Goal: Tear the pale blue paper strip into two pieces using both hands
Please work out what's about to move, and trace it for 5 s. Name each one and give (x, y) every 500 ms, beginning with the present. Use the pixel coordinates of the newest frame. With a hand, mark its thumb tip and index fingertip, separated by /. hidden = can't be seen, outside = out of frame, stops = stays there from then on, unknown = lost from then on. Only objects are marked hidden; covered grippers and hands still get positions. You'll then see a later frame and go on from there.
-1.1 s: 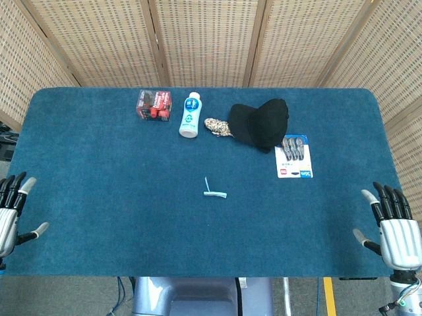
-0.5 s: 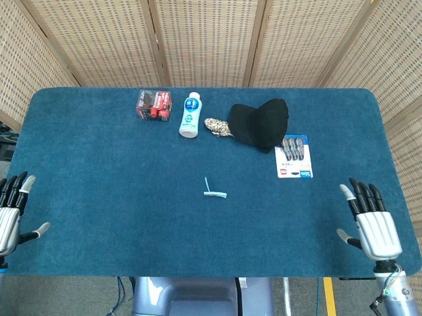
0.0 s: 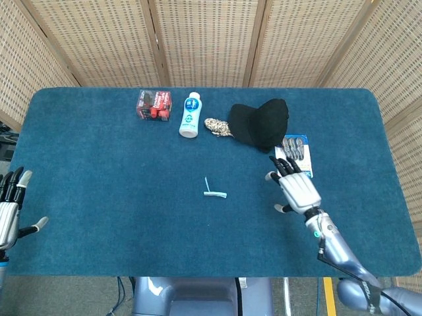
pale blue paper strip piece: (215, 194) (215, 194) (215, 194) (215, 194) (215, 194) (214, 195) (210, 194) (206, 193) stops
pale blue paper strip piece: (207, 184) (207, 184) (207, 184) (207, 184) (207, 185) (205, 186) (200, 186) (194, 187) (196, 182) stops
left robot hand: (46, 219)/(30, 172) (45, 216)/(28, 169) (45, 216)/(28, 169) (46, 216)/(30, 170) (45, 216)/(29, 170) (45, 217)/(30, 170) (48, 210)/(34, 163) (93, 171)/(107, 134) (153, 179)/(164, 158) (172, 184)/(183, 164) (185, 184)/(194, 166)
right robot hand: (276, 207)/(267, 178) (229, 196)/(224, 179) (228, 199)/(224, 184) (226, 200)/(223, 187) (223, 199)/(221, 188) (223, 198)/(221, 190) (220, 195)/(218, 189) (217, 193)/(214, 188) stops

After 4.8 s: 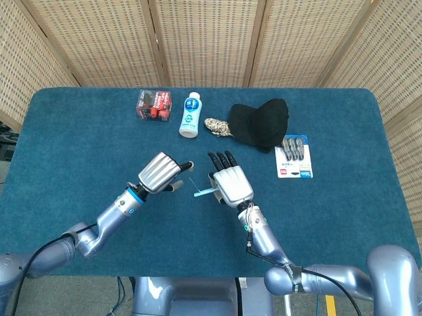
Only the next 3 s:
pale blue paper strip piece: (206, 192) (208, 189) (211, 188) (217, 184) (228, 181) (242, 181) (248, 184)
pale blue paper strip piece: (194, 184) (197, 183) (199, 181) (200, 180) (186, 175) (162, 171) (156, 173)
left robot hand: (182, 183)/(192, 165) (190, 185)/(198, 168) (193, 182)/(198, 171) (194, 180)/(198, 173) (179, 176)/(182, 169) (149, 172)/(157, 153) (134, 173)/(148, 135)
right robot hand: (216, 192)/(214, 187) (218, 190)/(217, 185) (221, 188)/(219, 183) (227, 186)/(226, 180) (238, 183)/(237, 178) (253, 183)/(250, 162) (260, 186)/(255, 142)

